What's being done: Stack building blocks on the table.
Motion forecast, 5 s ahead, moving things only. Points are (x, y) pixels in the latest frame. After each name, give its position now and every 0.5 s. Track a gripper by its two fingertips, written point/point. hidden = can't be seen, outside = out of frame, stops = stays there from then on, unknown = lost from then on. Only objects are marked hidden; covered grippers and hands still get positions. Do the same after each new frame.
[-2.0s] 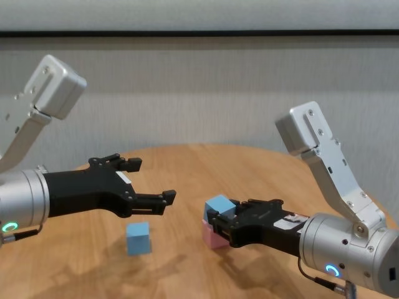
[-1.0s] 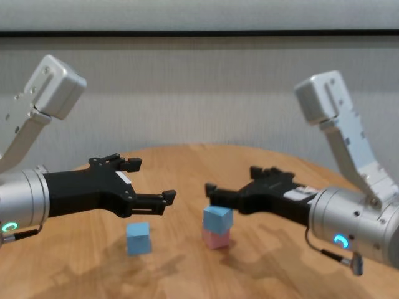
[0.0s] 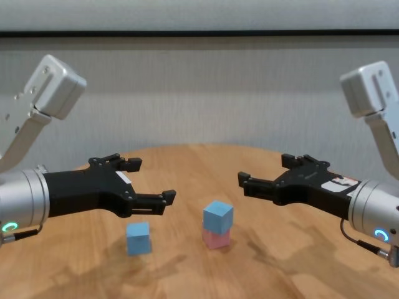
robot's left gripper: (141, 159)/(173, 188) (141, 159)/(173, 188) (141, 159)/(173, 188) (134, 162)/(165, 192) (110, 180)/(141, 209) (109, 197)/(140, 225) (114, 206)/(144, 233) (117, 211)/(147, 239) (120, 212)/(149, 240) (124, 214)/(152, 243) (127, 216)/(155, 244)

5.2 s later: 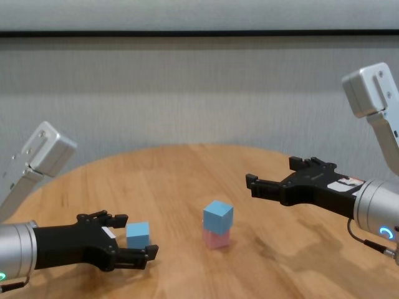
light blue cube: (138, 239) (138, 239) (139, 238) (140, 236) (140, 231) (142, 217) (154, 202) (172, 193) (190, 184) (203, 189) (219, 185)
robot's left gripper: (128, 216)/(156, 244) (129, 217)/(157, 244) (131, 218)/(154, 240) (133, 222)/(148, 236) (133, 221)/(145, 231) (134, 203)/(146, 214) (151, 187)/(163, 200) (169, 177)/(180, 190) (184, 172)/(195, 185) (199, 173)/(210, 187) (213, 171)/(224, 186)

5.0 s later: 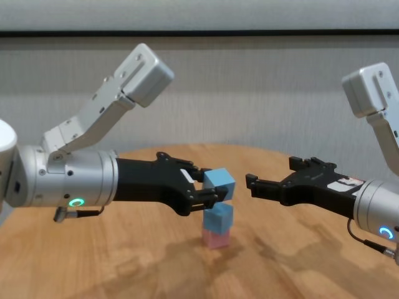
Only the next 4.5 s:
light blue cube: (219, 185) (224, 187) (227, 191) (227, 194) (226, 196) (226, 196) (222, 199) stops
robot's left gripper: (213, 171)/(224, 186) (220, 173)/(231, 187) (222, 177)/(234, 191) (223, 179)/(234, 193) (222, 181)/(233, 195) (220, 181)/(232, 195) (216, 176)/(232, 196) (205, 159)/(230, 187) (181, 136)/(210, 167) (159, 128)/(189, 157)

